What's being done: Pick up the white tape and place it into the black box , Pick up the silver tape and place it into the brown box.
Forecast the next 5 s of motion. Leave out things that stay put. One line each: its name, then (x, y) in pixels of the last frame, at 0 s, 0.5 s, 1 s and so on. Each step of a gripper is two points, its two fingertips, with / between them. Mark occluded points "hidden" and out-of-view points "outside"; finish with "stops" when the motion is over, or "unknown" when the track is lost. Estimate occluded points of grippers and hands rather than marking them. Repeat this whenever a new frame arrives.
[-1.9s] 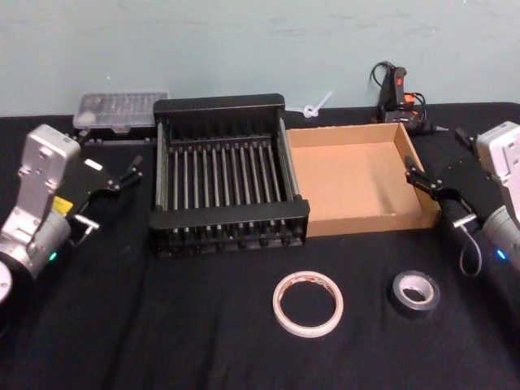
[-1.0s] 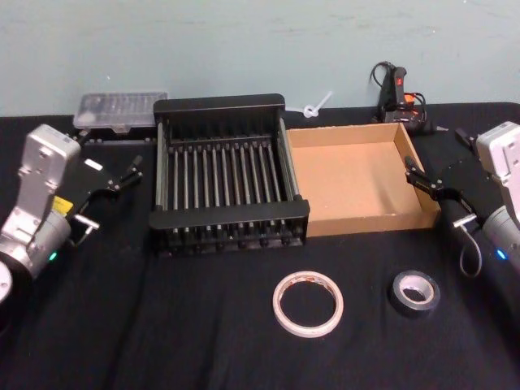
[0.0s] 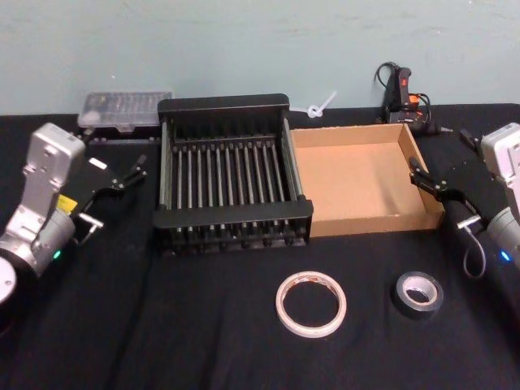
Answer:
robot's right gripper: (413, 157)/(460, 134) (413, 157)/(460, 134) (413, 157)/(460, 134) (409, 156)/(456, 134) (398, 178)/(443, 157) (397, 218)/(442, 197) (410, 263)/(455, 244) (416, 278)/(461, 262) (412, 283)/(456, 267) (411, 284)/(455, 268) (417, 281)/(448, 269)

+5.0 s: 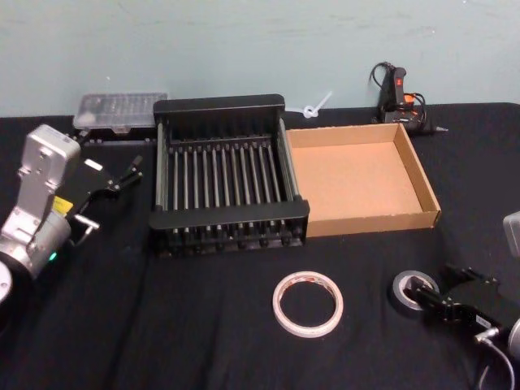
silver tape roll: (416, 294) (419, 291) (424, 290) (424, 258) (420, 208) (406, 169) (387, 155) (375, 158) (369, 176) (367, 180) (366, 180)
robot's right gripper: (417, 281)/(448, 269) (429, 278)/(440, 274) (432, 274)/(439, 271) (431, 243)/(439, 240) (431, 192)/(439, 189) (418, 151)/(425, 149) (395, 138)/(402, 136) (385, 144)/(392, 143) (383, 146)/(391, 144) (373, 148)/(398, 141) (366, 150)/(406, 139)

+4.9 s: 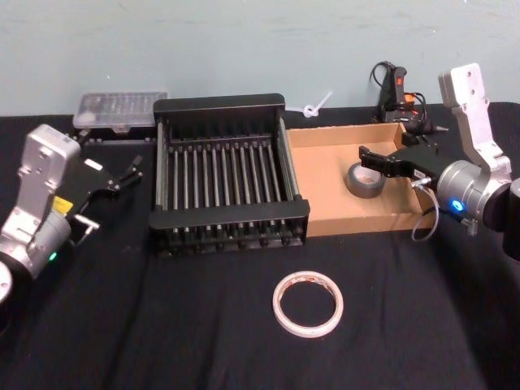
robot's right gripper: (367, 149)/(405, 139) (366, 150)/(406, 139) (367, 160)/(407, 144) (363, 220)/(399, 192) (339, 278)/(371, 243) (317, 290)/(347, 255) (307, 292)/(336, 258) (303, 295)/(332, 260) (303, 294)/(332, 260) (307, 289)/(327, 265) (315, 281)/(322, 273)

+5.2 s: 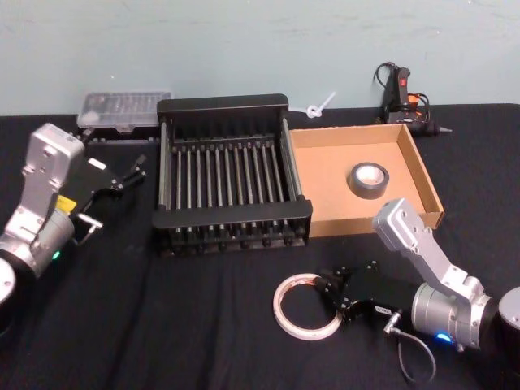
white tape roll: (308, 307) (307, 293) (305, 279) (297, 244) (282, 200) (266, 169) (250, 155) (243, 156) (248, 181) (249, 186) (249, 186)
robot's right gripper: (318, 279)/(321, 275) (318, 276)/(321, 272) (317, 256)/(320, 252) (310, 211)/(314, 206) (296, 163)/(300, 159) (282, 145)/(286, 142) (267, 133)/(271, 130) (260, 134)/(264, 131) (257, 134)/(265, 128) (248, 141)/(271, 122) (244, 145)/(277, 119)

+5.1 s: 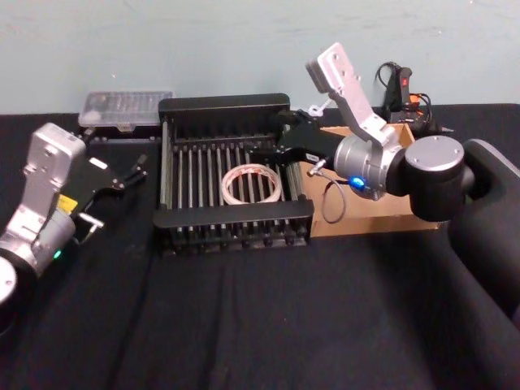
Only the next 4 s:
robot's right gripper: (246, 142)/(279, 117) (276, 136)/(312, 111) (318, 155)/(357, 130) (343, 174)/(386, 151) (348, 181)/(390, 158) stops

